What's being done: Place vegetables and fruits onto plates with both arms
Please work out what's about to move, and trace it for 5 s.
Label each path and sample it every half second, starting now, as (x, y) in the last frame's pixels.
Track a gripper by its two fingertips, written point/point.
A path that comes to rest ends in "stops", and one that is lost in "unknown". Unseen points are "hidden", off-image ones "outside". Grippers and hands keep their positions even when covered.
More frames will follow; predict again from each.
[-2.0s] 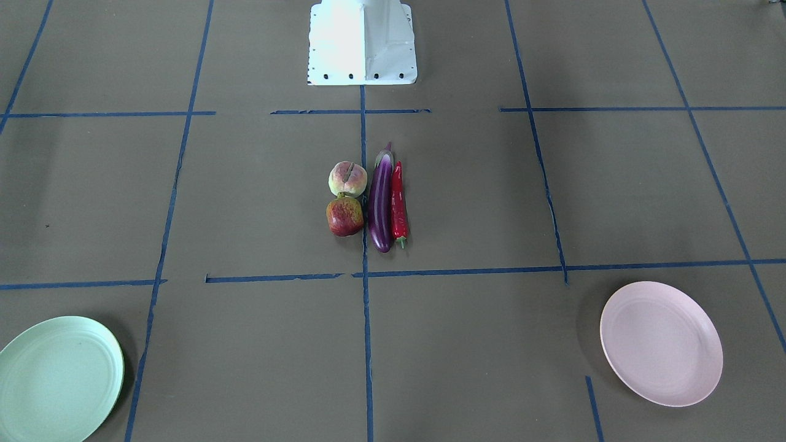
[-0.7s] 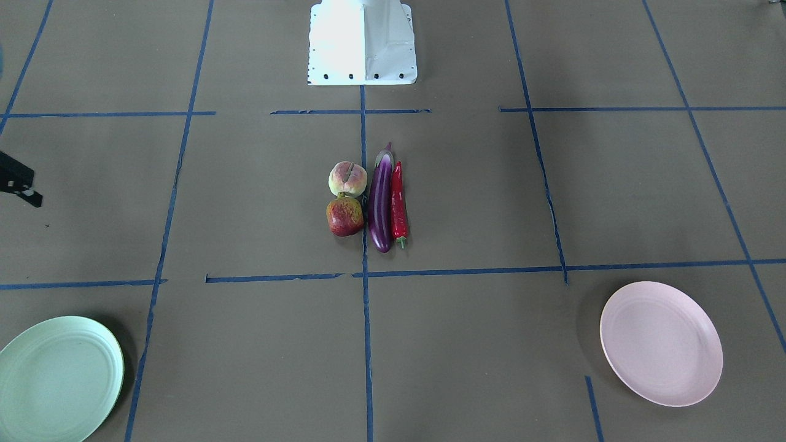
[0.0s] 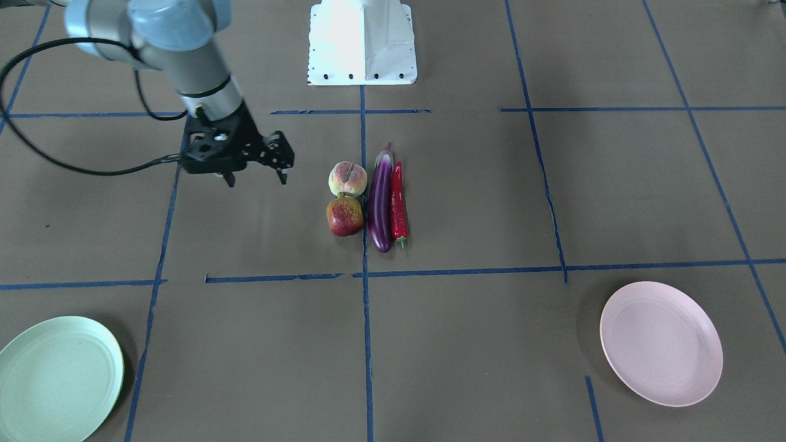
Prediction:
pale pink peach: (348, 179) (348, 179) (348, 179) (331, 181) (310, 184) (268, 205) (153, 287) (38, 369) (33, 367) (33, 363) (35, 360)
robot's right gripper: (285, 182)/(237, 184) (356, 176)/(312, 172) (371, 188)/(328, 183) (367, 188)/(327, 183) (364, 178)/(328, 174) (281, 205)/(235, 206) (138, 310)/(83, 321) (66, 365)/(14, 379) (54, 361)/(4, 373) (61, 360)/(1, 372) (17, 361)/outside

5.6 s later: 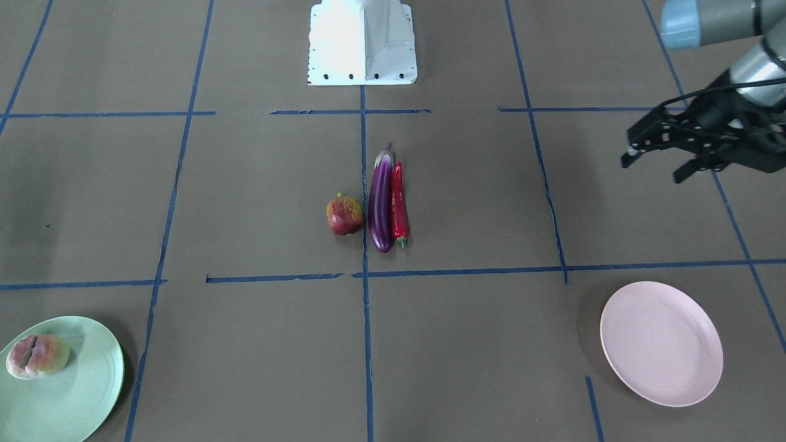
purple eggplant: (381, 201) (381, 201) (380, 201) (380, 201) (379, 201) (376, 203) (454, 242) (537, 284) (598, 311) (659, 338) (684, 351)
robot's left gripper: (670, 180)/(621, 166) (501, 172)/(455, 162) (426, 190)/(383, 188) (398, 190)/(359, 188) (391, 192)/(358, 191) (380, 193)/(365, 192) (410, 201)/(393, 200) (523, 261)/(507, 263) (675, 324)/(658, 324) (695, 337)/(677, 335) (699, 325)/(655, 317)

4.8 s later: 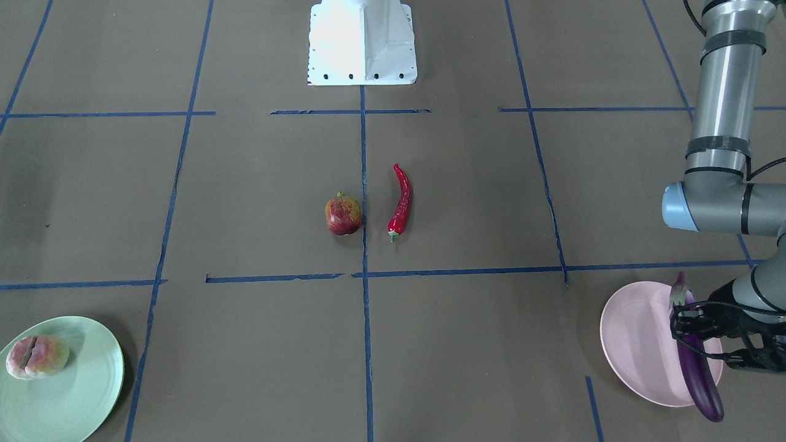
purple eggplant: (693, 352) (673, 349) stops
red pomegranate: (344, 215) (344, 215) (344, 215) (344, 215) (344, 215) (341, 225) (337, 238) (287, 269) (197, 314) (106, 360) (85, 370)
robot's left gripper: (696, 332)/(664, 328) (708, 314)/(661, 304) (707, 305)/(660, 296) (704, 304)/(657, 296) (701, 304)/(654, 295) (701, 303)/(654, 294) (696, 301)/(649, 292) (635, 292)/(590, 286) (609, 291)/(564, 285) (599, 290)/(554, 284) (593, 288)/(549, 282)
robot's right gripper: outside (86, 255)/(34, 263) (273, 226)/(223, 232) (346, 207)/(299, 211) (363, 207)/(318, 211) (359, 213)/(317, 215) (369, 217)/(334, 219) (291, 275)/(247, 280) (117, 353)/(67, 366) (98, 363)/(53, 376) (102, 354)/(44, 371)

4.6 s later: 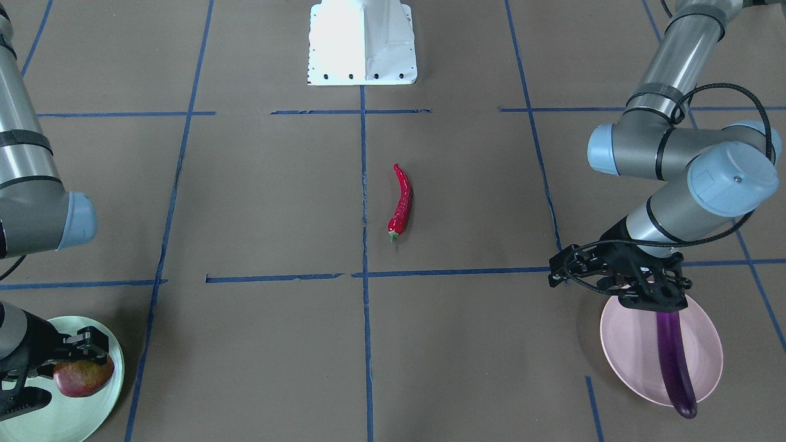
red chili pepper: (402, 203) (402, 203) (402, 203) (402, 203) (402, 203) (402, 203) (458, 226) (517, 251) (574, 276) (616, 300) (640, 314)
robot's left gripper: (596, 289)/(551, 283) (592, 287)/(548, 282) (567, 283)/(520, 280) (491, 264)/(445, 261) (433, 239)/(392, 234) (415, 225)/(381, 220) (407, 225)/(394, 223) (457, 241)/(443, 240) (593, 303)/(577, 301) (643, 335)/(628, 333) (677, 340)/(632, 333)
robot's right gripper: (101, 360)/(56, 373) (98, 356)/(39, 373) (41, 353)/outside outside outside outside stops

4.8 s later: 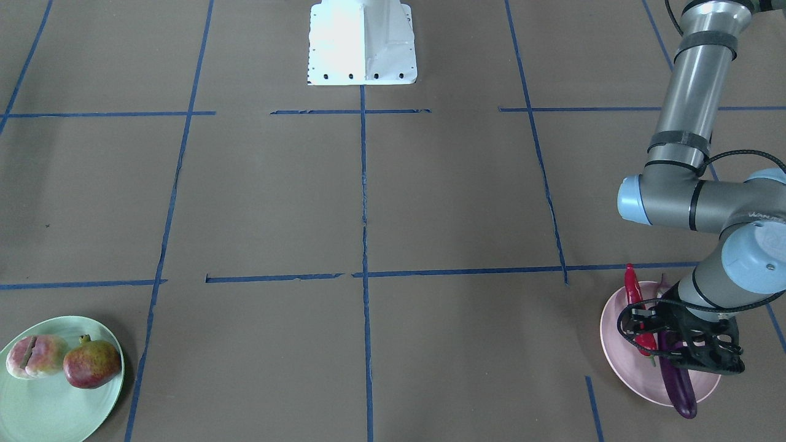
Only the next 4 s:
robot's left gripper: (659, 340)/(630, 335) (707, 329)/(658, 321) outside/(753, 272) outside outside outside outside stops

